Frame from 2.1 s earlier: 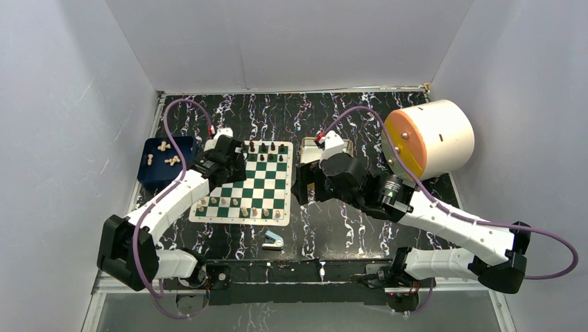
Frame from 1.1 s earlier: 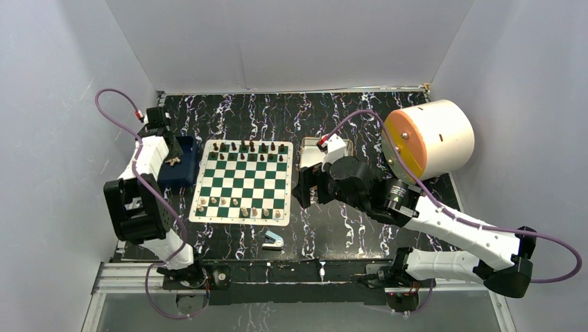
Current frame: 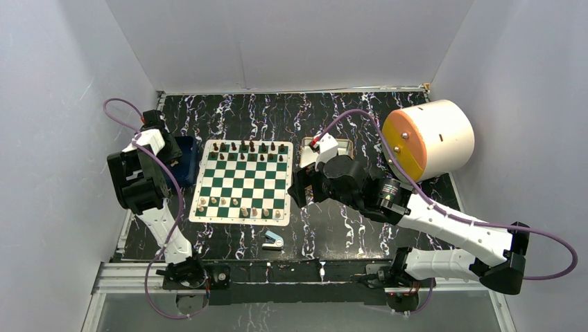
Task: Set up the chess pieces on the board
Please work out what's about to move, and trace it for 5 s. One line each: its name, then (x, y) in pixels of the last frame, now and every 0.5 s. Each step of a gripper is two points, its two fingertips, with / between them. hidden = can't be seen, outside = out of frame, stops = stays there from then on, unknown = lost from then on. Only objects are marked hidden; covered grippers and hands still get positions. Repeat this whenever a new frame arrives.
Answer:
light wooden pawn: (175, 162) (175, 162) (174, 163) (172, 163) (171, 161) (169, 152) hidden (245, 142) (264, 163) (269, 172) (269, 172)
robot's left gripper: (171, 163)/(177, 160) (170, 163)/(175, 160) (168, 162)/(171, 160) (167, 165)/(172, 163) (169, 161)/(171, 160) (168, 146)/(171, 144) (201, 131)/(204, 131) (245, 144)/(247, 145) (266, 168)/(267, 170) (269, 174)/(269, 176) (269, 174)/(270, 177)
robot's right gripper: (289, 189)/(313, 177) (287, 191)/(312, 177) (287, 191)/(312, 177) (287, 191)/(312, 177) (286, 190)/(311, 176) (285, 190)/(309, 177) (284, 184)/(309, 174) (287, 161)/(307, 160) (277, 161)/(286, 162) (268, 167)/(276, 169) (267, 167)/(273, 169)

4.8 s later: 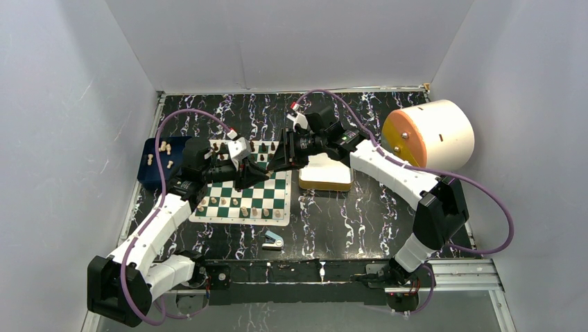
light wooden pawn: (269, 172) (269, 172) (271, 172) (273, 172) (275, 172) hidden hidden hidden hidden hidden (279, 203)
robot's left gripper: (269, 174)/(270, 177) (269, 174)/(270, 177) (269, 174)/(269, 177) (262, 171)/(268, 181) (232, 158)/(255, 164) (191, 153)/(214, 140) (189, 163)/(210, 150) (197, 163)/(217, 152) stops
robot's right gripper: (267, 167)/(274, 169) (267, 168)/(273, 170) (270, 170)/(272, 170) (273, 167)/(275, 168) (272, 170)/(274, 170) (256, 183)/(258, 182) (270, 190)/(272, 188) (277, 198)/(279, 197) (277, 200)/(279, 198) (276, 201)/(279, 200) (272, 202)/(282, 197)

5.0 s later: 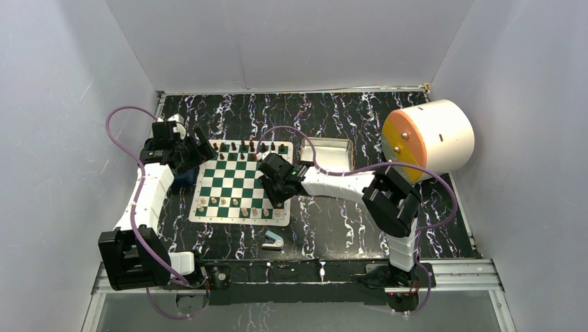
light wooden pawn: hidden hidden (169, 164) (169, 164) hidden hidden hidden hidden hidden hidden (208, 149)
robot's left gripper: (197, 164)/(216, 154) (172, 160)/(193, 150) (157, 158)/(172, 152) (162, 166)/(171, 162) (165, 164)/(173, 161) (167, 165)/(174, 163) (167, 168)/(173, 166) (168, 164)/(171, 164) (168, 163)/(171, 162) (171, 138)/(173, 137) (208, 150)/(209, 147)
robot's right gripper: (272, 202)/(281, 197) (262, 188)/(279, 178) (268, 185)/(291, 172) (270, 180)/(293, 166) (273, 178)/(295, 163) (273, 177)/(295, 163) (272, 176)/(295, 162) (273, 174)/(296, 159) (274, 174)/(297, 161) (276, 173)/(300, 162) (268, 166)/(288, 159)

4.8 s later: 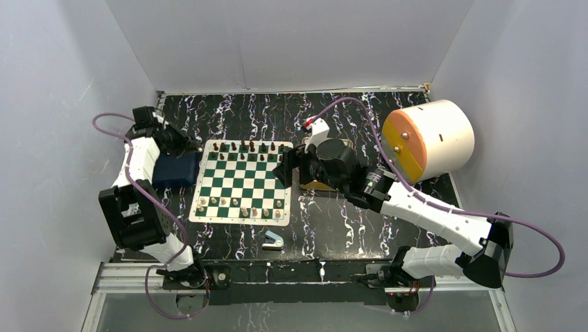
light wooden pawn: (198, 149) (225, 149) (240, 145) (240, 143) (241, 140) (242, 140) hidden hidden hidden hidden hidden
robot's left gripper: (198, 147)/(199, 145) (224, 147)/(225, 145) (238, 145)/(238, 142) (241, 141)/(241, 138) (240, 139)/(240, 137) (240, 141)/(240, 138) (241, 141)/(241, 138) (240, 151)/(241, 136) (207, 142)/(225, 128) (180, 154)/(205, 143) (176, 158)/(200, 145)
robot's right gripper: (274, 170)/(297, 161) (255, 166)/(267, 161) (241, 154)/(249, 151) (237, 145)/(244, 142) (238, 142)/(245, 139) (239, 141)/(247, 137) (241, 140)/(243, 139) (249, 148)/(252, 147) (261, 170)/(264, 170) (267, 195)/(270, 194) (269, 202)/(271, 201)

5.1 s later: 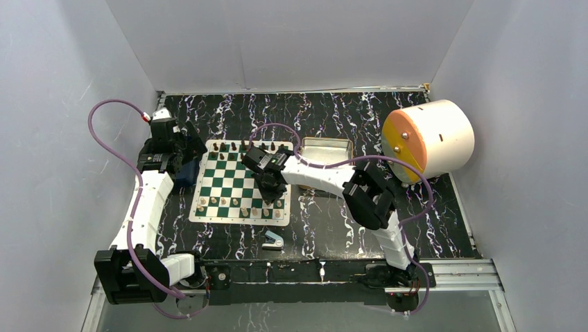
robot's left gripper: (176, 158)/(200, 146) (176, 158)/(200, 146) (176, 159)/(200, 146) (176, 159)/(200, 146) (176, 159)/(201, 146) (178, 159)/(203, 147) (159, 155)/(177, 145) (159, 154)/(166, 151) (162, 152)/(168, 149) stops
robot's right gripper: (268, 202)/(271, 202) (267, 202)/(269, 201) (267, 203)/(269, 202) (267, 203)/(270, 202) (265, 203)/(271, 200) (255, 197)/(273, 191) (259, 180)/(284, 171) (272, 176)/(296, 164) (273, 173)/(297, 159) stops

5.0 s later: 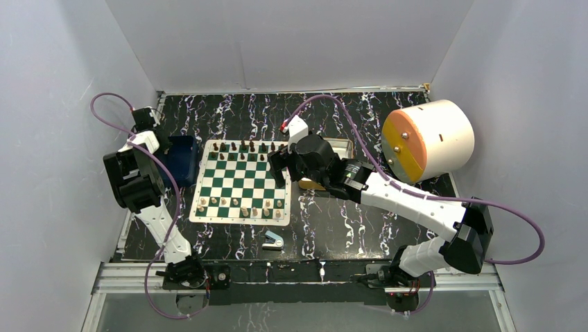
light wooden chess piece: hidden hidden hidden (192, 135) (229, 153) (266, 172) hidden hidden (266, 183) (267, 179) (273, 174)
robot's left gripper: (162, 148)/(165, 147) (161, 148)/(163, 147) (161, 141)/(163, 140) (192, 141)/(194, 140) (241, 149)/(242, 148) (265, 175)/(266, 175) (267, 187)/(268, 187) (267, 189)/(269, 189) (268, 181)/(270, 181) (268, 174)/(272, 174) (266, 173)/(271, 172)
robot's right gripper: (271, 170)/(294, 156) (272, 170)/(296, 156) (278, 179)/(301, 166) (282, 188)/(304, 173) (289, 186)/(305, 166) (279, 196)/(282, 172) (272, 193)/(270, 175) (271, 188)/(270, 183) (270, 186)/(270, 180) (268, 183)/(269, 178) (272, 177)/(274, 172)

